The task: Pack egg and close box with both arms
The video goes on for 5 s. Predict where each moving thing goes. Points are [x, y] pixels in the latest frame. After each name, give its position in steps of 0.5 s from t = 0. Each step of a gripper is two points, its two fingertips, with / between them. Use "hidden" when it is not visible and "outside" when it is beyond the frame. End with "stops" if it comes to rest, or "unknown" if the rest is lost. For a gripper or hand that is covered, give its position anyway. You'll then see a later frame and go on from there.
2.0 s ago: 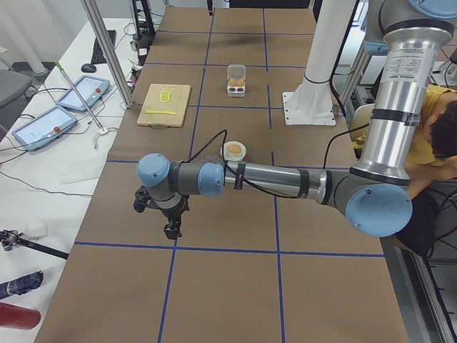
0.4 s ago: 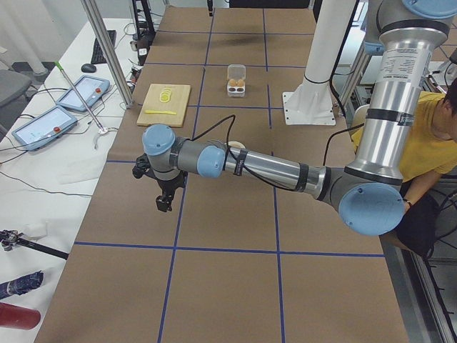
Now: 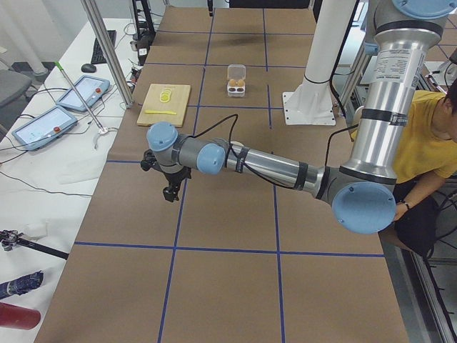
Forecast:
brown egg: hidden hidden [235, 149] [235, 149] [235, 149] [235, 149] [235, 149] [235, 149] [234, 148] [227, 141] [221, 134]
robot's left gripper: [192, 179]/[202, 160] [217, 156]/[221, 139] [230, 152]/[232, 138] [232, 152]/[234, 140] [232, 154]/[234, 143] [232, 154]/[234, 143] [232, 154]/[234, 143] [233, 155]/[235, 145] [233, 154]/[235, 146] [231, 150]/[232, 143] [217, 134]/[217, 127]

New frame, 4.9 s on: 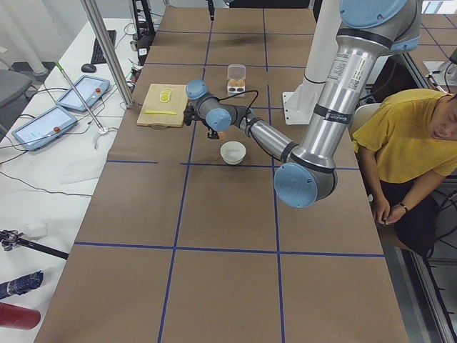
brown egg: [221, 134] hidden hidden hidden hidden hidden hidden [241, 89] hidden hidden hidden
robot's left gripper: [218, 139]/[219, 132] [224, 113]/[224, 106] [231, 97]/[232, 91] [235, 89]/[237, 82] [237, 85]/[239, 79] [238, 85]/[239, 79] [236, 88]/[239, 77] [229, 91]/[233, 77] [209, 109]/[214, 94] [186, 119]/[195, 105] [180, 121]/[189, 107]
robot's right gripper: [212, 19]/[212, 14] [212, 21]/[211, 15] [212, 23]/[211, 18] [211, 25]/[211, 20] [211, 25]/[211, 20] [211, 25]/[211, 20] [211, 25]/[211, 20] [210, 27]/[210, 22] [214, 49]/[215, 45] [228, 64]/[230, 62] [233, 71]/[233, 71]

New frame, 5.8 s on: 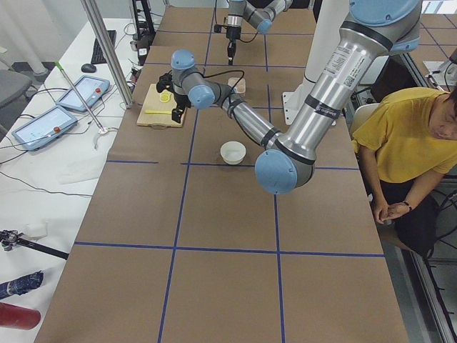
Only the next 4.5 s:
robot's left gripper: [179, 122]/[188, 108] [169, 146]/[181, 132] [149, 191]/[165, 175] [146, 225]/[164, 205] [165, 237]/[180, 215] [163, 231]/[179, 210] [165, 234]/[181, 213] [165, 234]/[180, 213] [167, 236]/[182, 214] [172, 238]/[187, 217]
robot's right gripper: [230, 68]/[230, 68] [217, 42]/[219, 41] [212, 17]/[213, 12] [212, 3]/outside [212, 4]/outside [212, 7]/[211, 1] [210, 10]/[210, 4] stops

